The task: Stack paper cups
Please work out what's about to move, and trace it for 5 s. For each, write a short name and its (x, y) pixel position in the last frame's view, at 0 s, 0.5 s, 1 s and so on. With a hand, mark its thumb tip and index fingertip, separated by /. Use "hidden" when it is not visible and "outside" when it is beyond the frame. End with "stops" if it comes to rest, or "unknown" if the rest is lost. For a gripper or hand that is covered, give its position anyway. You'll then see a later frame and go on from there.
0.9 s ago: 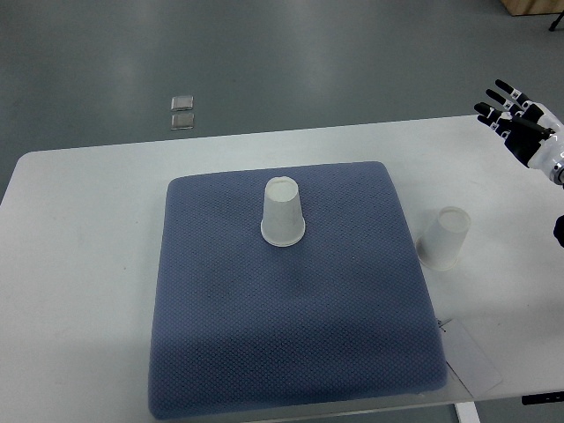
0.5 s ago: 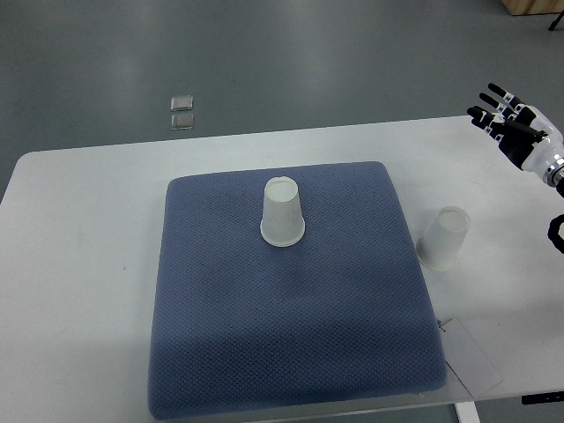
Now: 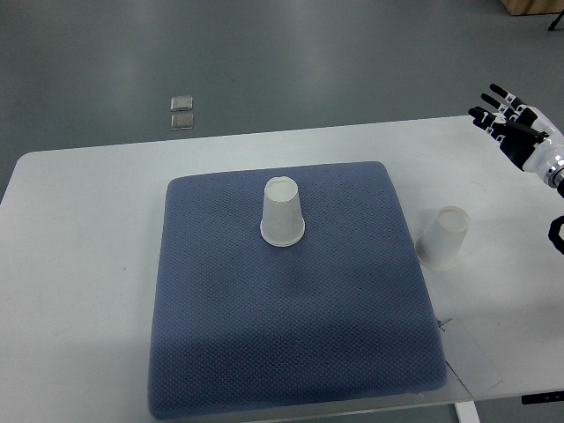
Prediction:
black and white robot hand: (474, 122)/(470, 112) (480, 121)/(476, 111) (482, 116)/(481, 108) (496, 101)/(494, 85) (520, 80)/(514, 51) (545, 59)/(537, 18) (507, 137)/(475, 69) (491, 206)/(429, 151) (476, 228)/(417, 180) (463, 249)/(407, 207) (462, 250)/(416, 219)

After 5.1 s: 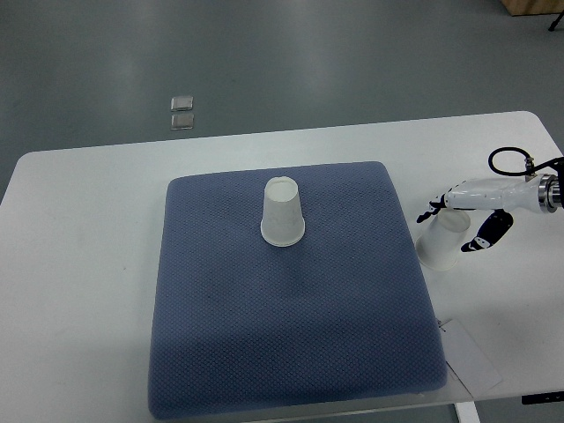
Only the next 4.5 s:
white paper cup: (443, 239) (443, 236) (421, 161) (360, 135) (307, 150) (278, 171) (278, 180) (282, 207) stops
black and white robot hand: (462, 249)/(418, 221) (455, 240)/(426, 222) (435, 166)/(403, 146) (376, 139)/(341, 119) (323, 152)/(286, 135) (291, 173)/(256, 159) (293, 177)/(252, 158) (315, 174)/(250, 132) (365, 138)/(319, 87) (407, 141)/(405, 121)

